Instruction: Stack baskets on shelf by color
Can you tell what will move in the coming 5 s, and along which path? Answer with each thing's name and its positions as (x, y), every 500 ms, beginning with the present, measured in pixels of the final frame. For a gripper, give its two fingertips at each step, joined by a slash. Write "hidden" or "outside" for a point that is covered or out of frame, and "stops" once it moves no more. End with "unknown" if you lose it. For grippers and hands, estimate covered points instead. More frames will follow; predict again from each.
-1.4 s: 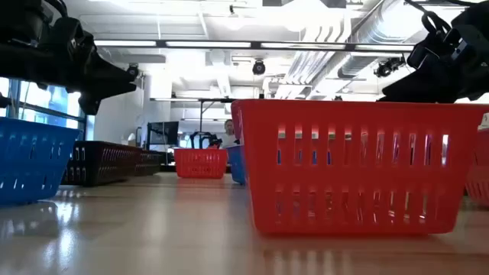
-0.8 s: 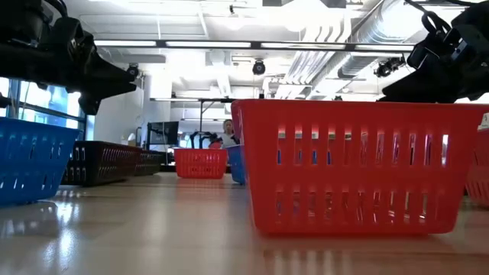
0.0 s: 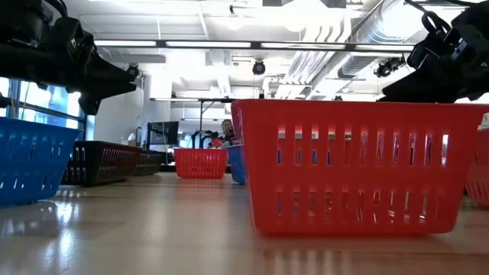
robot's left gripper: (137, 89)/(136, 82) (137, 89)/(136, 82) (137, 89)/(136, 82) (138, 89)/(138, 81) (140, 78)/(140, 67) (149, 45)/(150, 33) (183, 35)/(186, 23) (201, 45)/(205, 33) (209, 60)/(213, 51) (232, 64)/(235, 54) (243, 63)/(247, 56)

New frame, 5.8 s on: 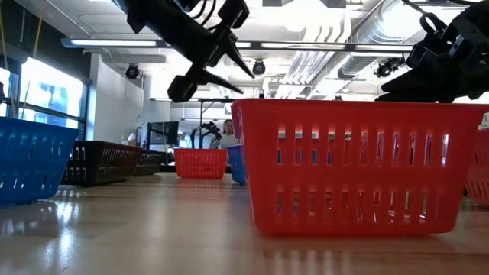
small blue plastic basket: (278, 163) (278, 163) (278, 163) (278, 163) (281, 162) (287, 153) (289, 127) (282, 90) (269, 73) (256, 76) (258, 76)
robot's left gripper: (242, 93)/(252, 80) (229, 112)/(241, 100) (225, 144)/(240, 134) (226, 150)/(241, 140) (232, 165)/(246, 155) (243, 156)/(243, 156) (257, 140)/(257, 140) (262, 96)/(262, 96) (248, 79)/(249, 79) (240, 80)/(240, 80) (240, 82)/(240, 81)
robot's right gripper: (380, 92)/(376, 101) (380, 92)/(376, 101) (380, 92)/(376, 101) (380, 92)/(377, 102) (381, 94)/(377, 103) (380, 91)/(377, 102) (375, 65)/(372, 78) (375, 22)/(370, 37) (363, 12)/(361, 26) (350, 2)/(347, 17) outside

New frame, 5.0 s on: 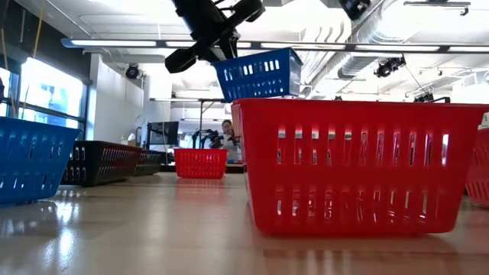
small blue plastic basket: (258, 76) (259, 76) (261, 76) (266, 77) (277, 81) (279, 86) (286, 96) (301, 89) (320, 70) (348, 75) (374, 85)
robot's left gripper: (240, 82)/(240, 81) (235, 80)/(236, 80) (235, 79)/(235, 79) (237, 83)/(237, 83) (249, 76)/(249, 76) (246, 78)/(248, 77) (245, 80)/(256, 72) (244, 84)/(256, 75) (242, 60)/(252, 50) (238, 41)/(246, 30) (238, 41)/(246, 30)
robot's right gripper: outside outside (289, 28)/(281, 34) (283, 35)/(275, 42) (287, 69)/(281, 73) (286, 78)/(285, 78) (297, 87)/(297, 87) (310, 80)/(310, 80) (326, 44)/(326, 44) (356, 54)/(356, 54) (395, 75)/(395, 75)

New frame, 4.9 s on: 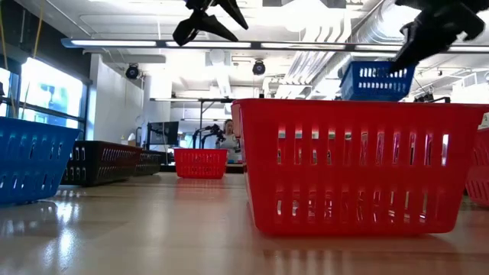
small blue plastic basket: (376, 83) (367, 91) (358, 99) (347, 112) (335, 123) (328, 125) stops
robot's left gripper: (238, 41)/(246, 30) (238, 40)/(247, 30) (241, 38)/(249, 27) (241, 38)/(249, 27) (241, 38)/(249, 27) (241, 38)/(249, 27) (241, 38)/(250, 26) (234, 41)/(243, 30) (186, 63)/(196, 55) (171, 98)/(183, 95) (187, 114)/(198, 111)
robot's right gripper: (390, 72)/(390, 72) (390, 67)/(390, 67) (373, 78)/(373, 78) (358, 104)/(358, 104) (350, 120)/(350, 120) (350, 127)/(350, 127) (352, 128)/(350, 126) (350, 116)/(348, 114) (348, 87)/(347, 87) (344, 69)/(343, 70) (343, 69)/(343, 70)

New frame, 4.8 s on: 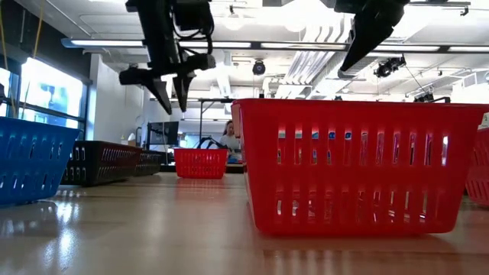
small red plastic basket: (201, 163) (201, 163) (201, 163) (201, 163) (201, 160) (201, 158) (203, 127) (219, 64) (242, 15) (263, 11) (282, 29)
robot's left gripper: (171, 113)/(183, 112) (208, 111)/(214, 107) (203, 125)/(203, 123) (198, 145)/(198, 145) (193, 159)/(193, 160) (193, 159)/(193, 160) (201, 120)/(201, 120) (211, 55)/(211, 55) outside outside (281, 24)/(281, 24)
robot's right gripper: (344, 69)/(343, 70) (343, 69)/(343, 70) (343, 69)/(343, 70) (343, 70)/(342, 70) (342, 69)/(342, 70) (343, 69)/(342, 70) (343, 65)/(343, 66) (343, 58)/(344, 60) (341, 46)/(344, 47) (352, 26)/(356, 27) (354, 29)/(358, 30)

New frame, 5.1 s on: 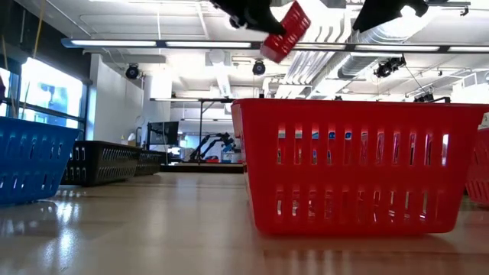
small red plastic basket: (286, 32) (295, 73) (291, 84) (293, 102) (288, 113) (289, 117) (288, 125) (291, 128) stops
robot's left gripper: (285, 33)/(285, 33) (293, 74)/(293, 74) (288, 84)/(288, 84) (289, 100)/(289, 100) (285, 115)/(285, 115) (286, 117)/(286, 117) (280, 120)/(282, 121) (281, 113)/(284, 113) (301, 67)/(304, 66) (284, 37)/(286, 34) (251, 40)/(253, 36)
robot's right gripper: (354, 29)/(358, 30) (354, 30)/(358, 32) (354, 31)/(358, 32) (354, 31)/(358, 33) (354, 31)/(358, 33) (353, 31)/(356, 33) (353, 32)/(356, 33) (353, 32)/(357, 34) (357, 36)/(360, 39) (378, 37)/(380, 41) (405, 53)/(409, 63)

